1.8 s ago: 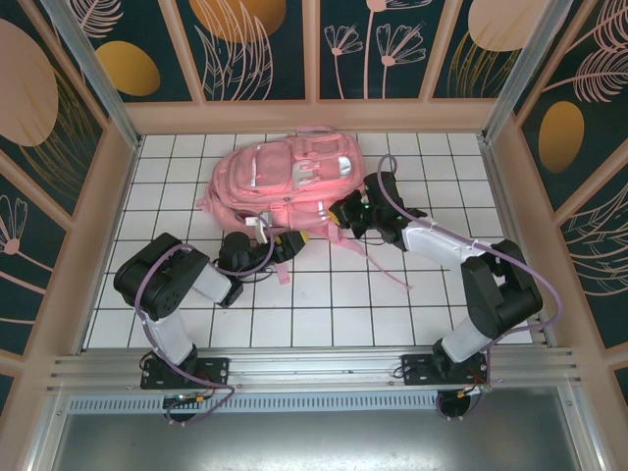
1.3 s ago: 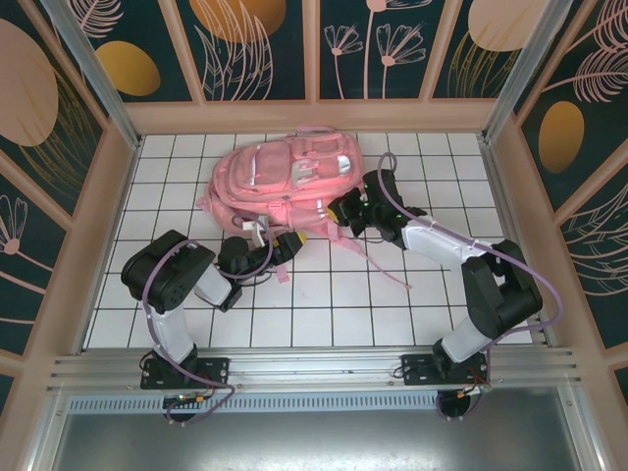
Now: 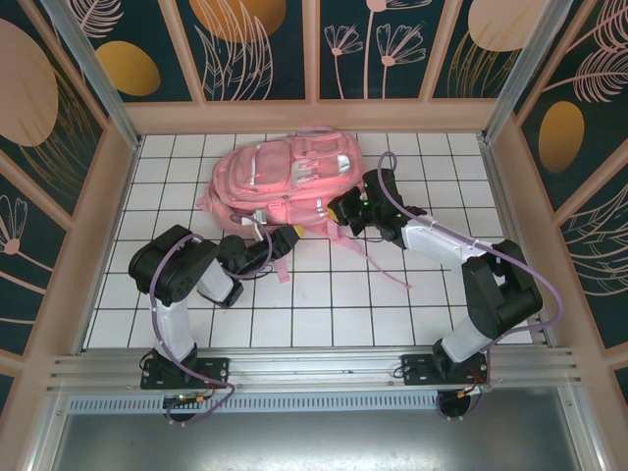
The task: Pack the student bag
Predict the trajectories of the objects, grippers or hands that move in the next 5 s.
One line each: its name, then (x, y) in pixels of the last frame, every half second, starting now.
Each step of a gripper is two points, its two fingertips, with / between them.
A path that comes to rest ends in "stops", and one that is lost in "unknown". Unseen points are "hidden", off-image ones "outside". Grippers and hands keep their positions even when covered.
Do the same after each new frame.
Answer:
pink backpack: (284, 185) (284, 185) (287, 186) (289, 186) (302, 184) (315, 185) (311, 187) (314, 187) stops
robot's left gripper: (297, 233)/(302, 229) (293, 236)/(295, 234) (295, 238)/(295, 238) (293, 245)/(293, 245) (292, 247)/(292, 247) (294, 242)/(294, 242) (291, 252)/(291, 252) (296, 248)/(296, 248) (299, 251)/(299, 250) (303, 252)/(303, 252) (305, 249)/(305, 249)
robot's right gripper: (327, 208)/(327, 208) (327, 208)/(328, 209) (331, 211)/(331, 211) (341, 215)/(342, 215) (359, 211)/(359, 211) (377, 199)/(377, 199) (390, 178)/(403, 190) (332, 225)/(339, 235) (318, 232)/(324, 242) (325, 235)/(326, 236) (335, 235)/(335, 235)

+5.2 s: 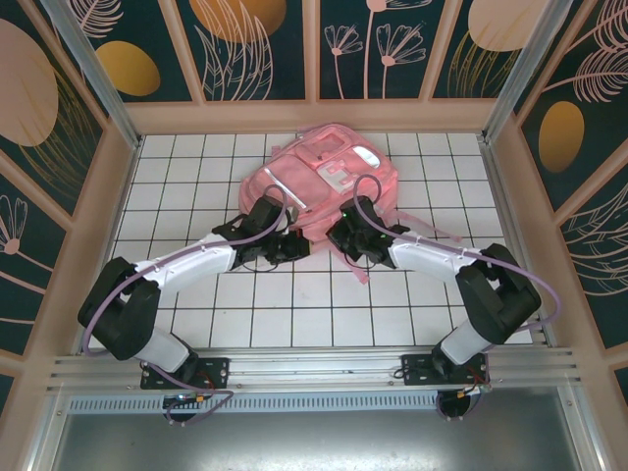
pink backpack: (318, 188) (320, 189) (321, 190) (325, 190) (329, 190) (334, 190) (325, 185) (315, 186) stops
robot's left gripper: (307, 251)/(307, 251) (323, 254)/(323, 254) (329, 253)/(329, 253) (305, 248)/(306, 248) (292, 254)/(292, 254) (289, 255)/(289, 255) (309, 259)/(310, 259) (320, 261)/(320, 261) (317, 259)/(317, 259) stops
robot's right gripper: (334, 236)/(334, 236) (340, 236)/(340, 236) (344, 237)/(344, 237) (344, 236)/(344, 236) (354, 234)/(354, 234) (380, 221)/(380, 222) (372, 200)/(374, 202) (377, 176)/(395, 186) (338, 237)/(350, 252) (334, 247)/(334, 247) (344, 245)/(344, 245)

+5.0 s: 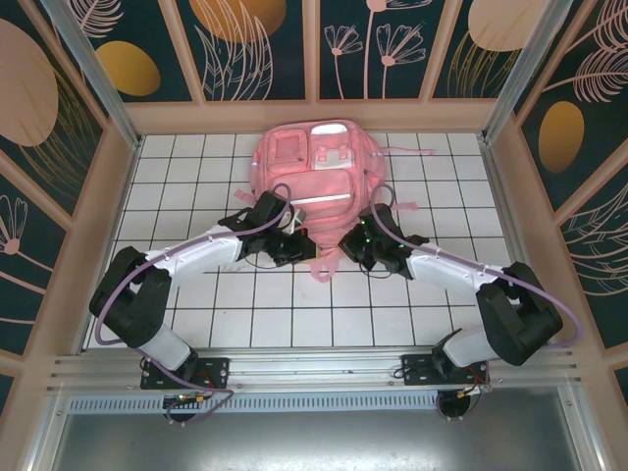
pink backpack: (317, 186) (318, 186) (321, 189) (331, 191) stops
robot's left gripper: (315, 256)/(315, 256) (314, 256)/(315, 256) (310, 258)/(310, 258) (294, 275)/(296, 275) (311, 257)/(320, 256) (310, 265)/(319, 263) (313, 262)/(322, 260) (310, 257)/(319, 255) (311, 257)/(320, 255) (334, 255)/(345, 254) (331, 252)/(343, 251)
robot's right gripper: (344, 245)/(344, 245) (352, 242)/(352, 242) (363, 238)/(363, 238) (396, 221)/(403, 227) (368, 227)/(385, 233) (370, 236)/(389, 242) (367, 247)/(386, 252) (332, 249)/(349, 250) (330, 244)/(341, 247) (362, 236)/(376, 240) (364, 248)/(379, 252)

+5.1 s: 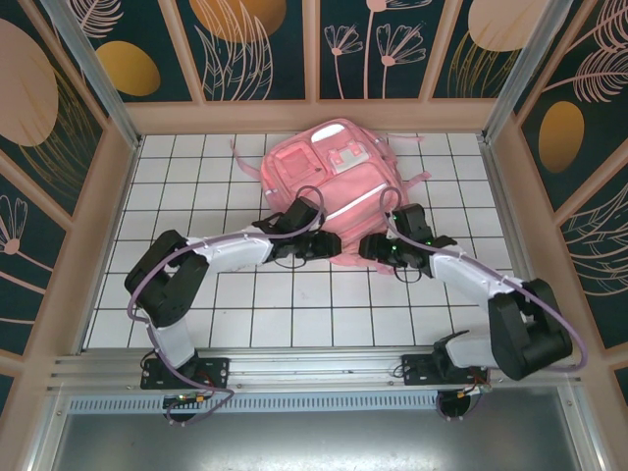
robot's left gripper: (326, 251)/(338, 249) (318, 250)/(329, 248) (317, 250)/(329, 248) (320, 248)/(331, 247) (319, 250)/(331, 248) (327, 251)/(338, 249) (345, 263)/(351, 258) (348, 258)/(351, 252) (348, 255)/(350, 250) stops
robot's right gripper: (362, 249)/(377, 253) (337, 247)/(351, 249) (346, 248)/(348, 249) (351, 249)/(353, 250) (350, 249)/(355, 251) (354, 248)/(355, 249) (354, 249)/(354, 249) (354, 248)/(354, 248) (353, 247)/(353, 247) (353, 245)/(353, 246) (358, 235)/(368, 245)

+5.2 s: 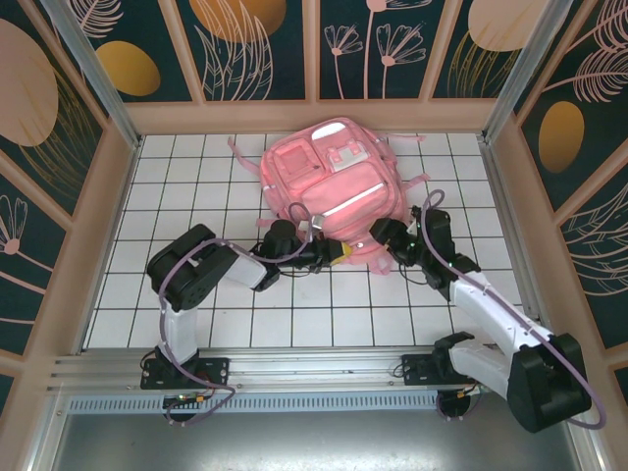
pink backpack: (333, 190) (333, 190) (333, 190) (335, 190) (338, 189) (341, 189) (341, 190) (332, 202) (325, 237) stops
robot's left gripper: (349, 252)/(349, 251) (347, 255)/(347, 255) (345, 252)/(345, 252) (335, 251)/(335, 251) (319, 253)/(319, 253) (295, 246)/(295, 246) (286, 234)/(290, 233) (248, 216)/(282, 208) (232, 196)/(269, 188) (229, 191)/(267, 189) (162, 225)/(197, 215)
robot's right gripper: (372, 228)/(383, 239) (371, 235)/(381, 245) (375, 239)/(375, 239) (383, 237)/(383, 237) (389, 233)/(390, 233) (397, 227)/(397, 227) (394, 230)/(395, 230) (365, 252)/(365, 252) (339, 301)/(341, 302) (333, 264)/(359, 265) (385, 168)/(425, 170)

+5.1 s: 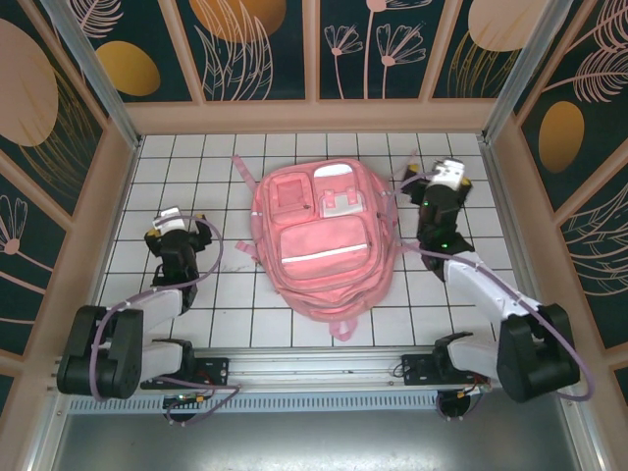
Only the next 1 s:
robot's left gripper: (159, 228)/(194, 218) (164, 225)/(199, 217) (169, 217)/(204, 212)
robot's right gripper: (417, 167)/(455, 176) (431, 217)/(465, 227) (427, 211)/(460, 217)

